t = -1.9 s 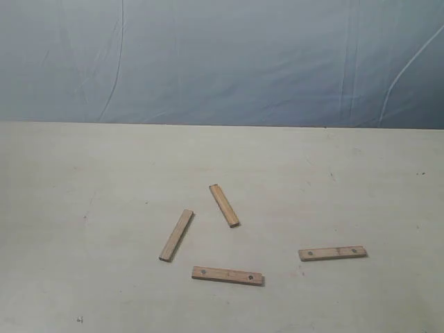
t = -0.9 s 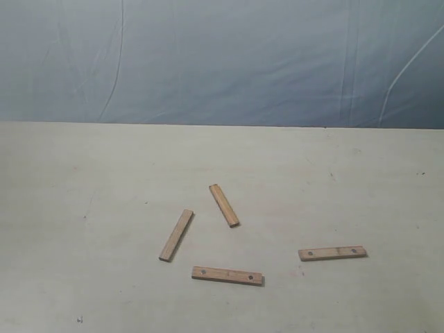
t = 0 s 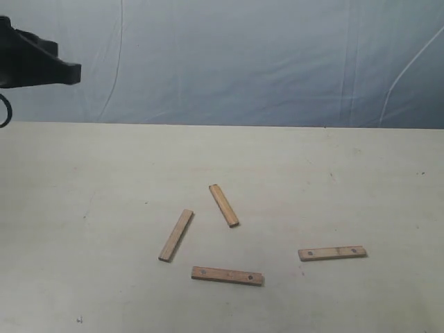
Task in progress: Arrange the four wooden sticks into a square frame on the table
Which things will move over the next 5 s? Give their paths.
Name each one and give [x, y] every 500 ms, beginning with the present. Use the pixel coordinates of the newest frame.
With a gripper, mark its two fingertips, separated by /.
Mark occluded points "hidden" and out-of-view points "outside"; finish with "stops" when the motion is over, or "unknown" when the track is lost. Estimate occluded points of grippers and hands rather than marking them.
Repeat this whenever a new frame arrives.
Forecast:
plain pale wooden stick: [176, 235] [176, 235] [176, 235] [176, 236] [178, 233] [197, 240] [206, 248] [202, 251] [170, 232] [166, 231] [161, 229]
wooden stick with two dark dots: [228, 276] [228, 276] [228, 276] [228, 276] [228, 276] [228, 276] [228, 277] [224, 272] [191, 250] [187, 248] [182, 246]
robot's left gripper: [47, 46]/[47, 46] [101, 145]/[101, 145] [171, 210]/[196, 219] [162, 230]/[194, 239] [178, 229]/[189, 231] [193, 226]/[206, 226] [208, 243]/[222, 243] [204, 248]/[218, 248] [163, 219]/[176, 219] [150, 220]/[177, 221] [118, 179]/[118, 179]

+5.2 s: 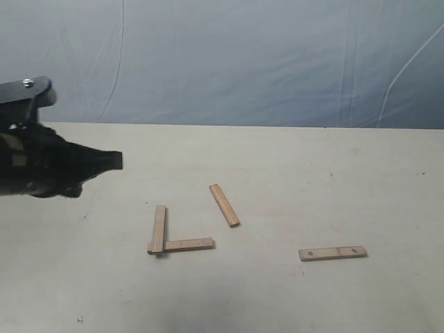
plain orange-toned wooden stick: [224, 205] [224, 205] [224, 205] [224, 205] [224, 205] [224, 205] [224, 205] [225, 205] [217, 194] [193, 214] [195, 222]
robot's left gripper: [98, 174]/[98, 174] [12, 223]/[12, 223] outside outside outside outside outside stops
robot's right gripper: outside outside outside [388, 91]/[388, 91] [294, 154]/[295, 153] [234, 192]/[258, 181] [205, 206]/[232, 194] [212, 209]/[231, 200] [214, 200]/[225, 197] [176, 216]/[189, 213] [189, 218]/[202, 216]

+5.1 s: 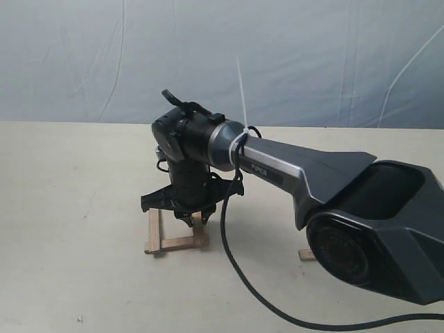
plain pale wooden stick: [154, 228] [157, 219] [219, 205] [321, 262] [326, 272] [302, 260] [237, 216] [214, 223] [201, 227] stops
plain orange-toned wooden stick: [197, 223] [201, 212] [267, 195] [377, 260] [377, 268] [350, 257] [283, 218] [258, 223] [243, 226] stops
wooden stick with two dark dots: [176, 243] [180, 233] [248, 219] [356, 285] [358, 294] [331, 282] [261, 238] [237, 242] [223, 245] stops
wooden stick with two dark dots: [332, 253] [332, 253] [332, 253] [332, 253] [339, 255] [318, 239] [256, 199] [235, 207] [223, 212] stops
robot's right gripper: [191, 224]/[203, 222] [193, 212]/[206, 210] [257, 192]/[271, 189] [365, 260]/[382, 259] [354, 273]/[369, 271] [362, 274]/[376, 273] [273, 219]/[286, 220] [235, 227]/[248, 227] [294, 199]/[294, 199] outside outside

